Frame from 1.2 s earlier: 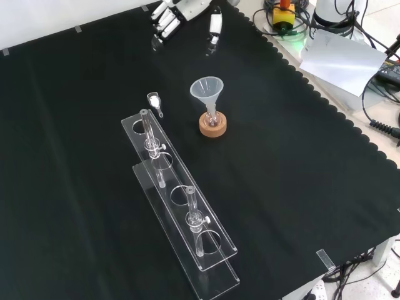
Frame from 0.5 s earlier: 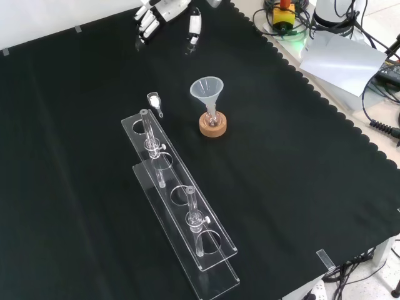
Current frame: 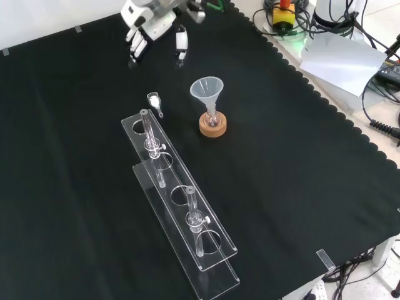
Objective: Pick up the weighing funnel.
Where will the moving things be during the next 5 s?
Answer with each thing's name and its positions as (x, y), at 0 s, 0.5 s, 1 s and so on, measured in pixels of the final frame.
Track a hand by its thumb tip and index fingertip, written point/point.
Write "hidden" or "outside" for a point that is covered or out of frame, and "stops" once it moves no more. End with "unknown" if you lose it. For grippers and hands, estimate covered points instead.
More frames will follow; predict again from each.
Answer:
small glass weighing funnel with white powder: (155, 103) (155, 103) (155, 103) (155, 103) (155, 103) (155, 103) (155, 103) (156, 103) (156, 103) (155, 98) (153, 86)
white five-fingered robot hand: (178, 67)/(131, 67) (173, 78)/(129, 80) (171, 86)/(129, 88) (170, 91)/(129, 93) (169, 94)/(130, 96) (168, 96)/(132, 98) (167, 98)/(136, 100) (167, 99)/(139, 101) (167, 99)/(143, 101) (166, 96)/(144, 96) (164, 84)/(141, 84)

